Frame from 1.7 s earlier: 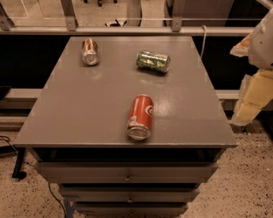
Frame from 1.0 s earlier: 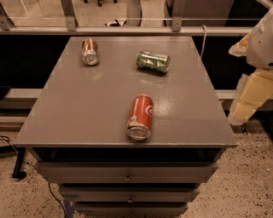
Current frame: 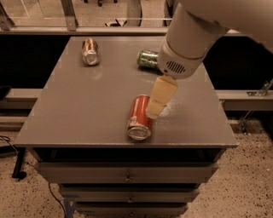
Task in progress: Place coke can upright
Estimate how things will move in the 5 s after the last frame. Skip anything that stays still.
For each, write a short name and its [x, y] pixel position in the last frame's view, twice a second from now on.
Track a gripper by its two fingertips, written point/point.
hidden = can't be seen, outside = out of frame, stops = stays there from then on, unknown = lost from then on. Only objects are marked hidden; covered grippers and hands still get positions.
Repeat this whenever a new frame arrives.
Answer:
red coke can: [140, 117] [140, 117] [140, 117] [140, 117] [140, 117] [140, 117] [140, 117] [140, 117] [140, 117] [140, 117] [140, 110]
robot gripper: [150, 116]/[164, 59] [142, 113]/[162, 59] [140, 112]/[163, 59] [126, 105]/[166, 60] [118, 103]/[180, 71] [116, 107]/[180, 83] [114, 107]/[179, 95] [112, 103]/[177, 107] [113, 99]/[175, 118] [123, 103]/[163, 118] [126, 99]/[154, 109]

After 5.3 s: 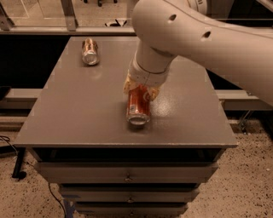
red coke can: [139, 103] [135, 89] [131, 75] [129, 67] [135, 73] [140, 79] [142, 81] [135, 84] [133, 86] [132, 89] [133, 90]
robot gripper: [125, 92]/[153, 100] [121, 76]/[141, 79] [117, 60]/[129, 59] [116, 50]/[123, 47] [122, 56]/[128, 54] [127, 63]/[133, 60] [128, 67]/[136, 62] [121, 75]/[129, 66] [119, 81]/[131, 68] [118, 86]/[133, 70] [119, 91]/[137, 71]

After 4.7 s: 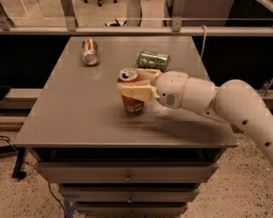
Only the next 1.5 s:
robot gripper: [118, 88]/[134, 71] [119, 92]/[139, 71] [121, 95]/[144, 70] [122, 98]/[148, 70]

